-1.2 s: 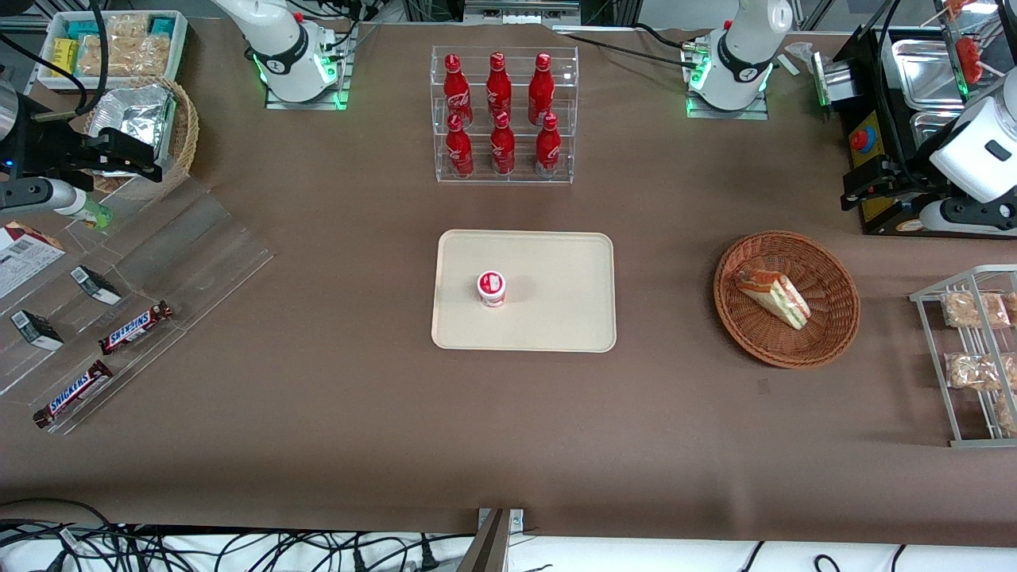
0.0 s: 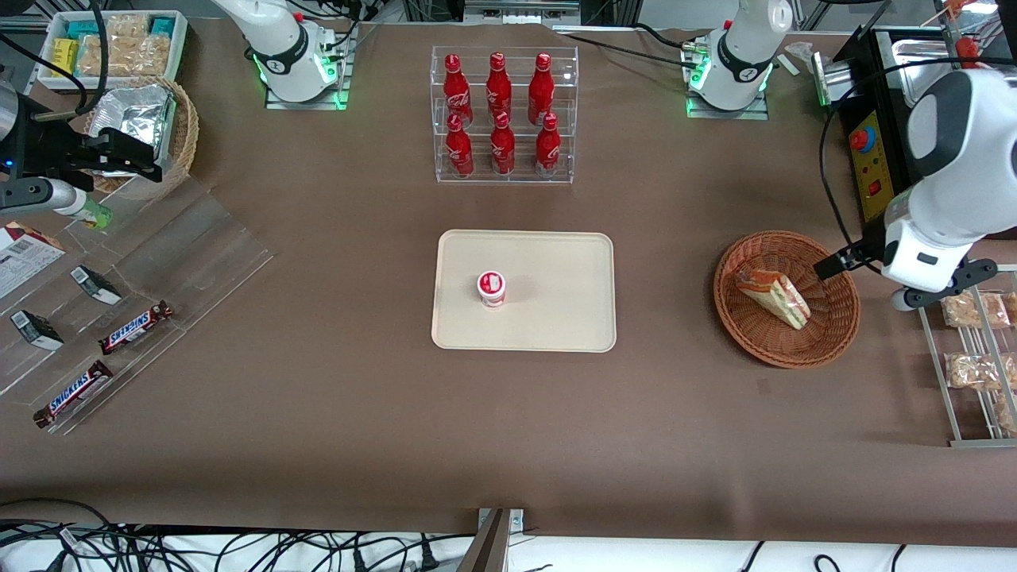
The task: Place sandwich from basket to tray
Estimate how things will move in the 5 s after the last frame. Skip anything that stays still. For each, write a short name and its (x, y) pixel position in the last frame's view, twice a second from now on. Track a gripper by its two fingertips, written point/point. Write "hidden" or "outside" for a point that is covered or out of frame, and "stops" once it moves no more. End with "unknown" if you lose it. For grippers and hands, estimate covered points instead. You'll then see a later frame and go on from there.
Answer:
wrapped triangular sandwich: (774, 297) (774, 297) (774, 297) (774, 297) (774, 299) (783, 298) (800, 295) (748, 288) (673, 281) (599, 273) (590, 275)
gripper: (821, 273)/(869, 252) (797, 291)/(831, 260) (776, 302)/(803, 270) (761, 308)/(787, 278) (769, 301)/(778, 290) (776, 300)/(782, 294) (800, 293)/(806, 287) (771, 274)/(780, 270) (668, 250)/(677, 249) (592, 260)/(600, 261) (571, 264)/(579, 264)

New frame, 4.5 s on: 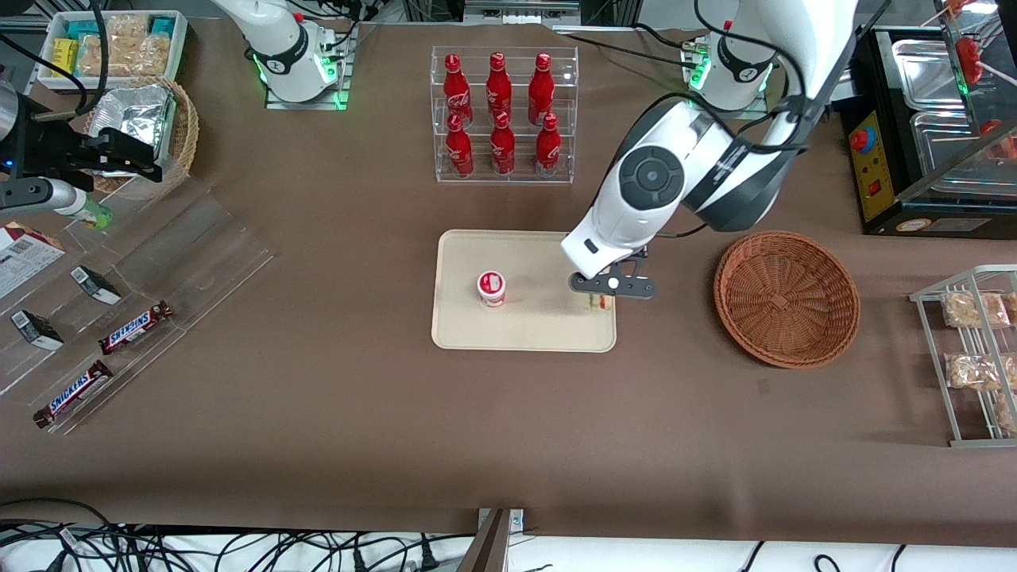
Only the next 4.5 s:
wrapped triangular sandwich: (599, 273) (590, 275) (581, 277) stops
gripper: (592, 260)/(600, 261) (571, 264)/(579, 264) (569, 267)/(576, 268) (562, 266)/(580, 267) (556, 276)/(599, 274) (658, 306)/(709, 285) (730, 280)/(785, 258) (798, 264)/(857, 249) (855, 225)/(919, 226) unknown

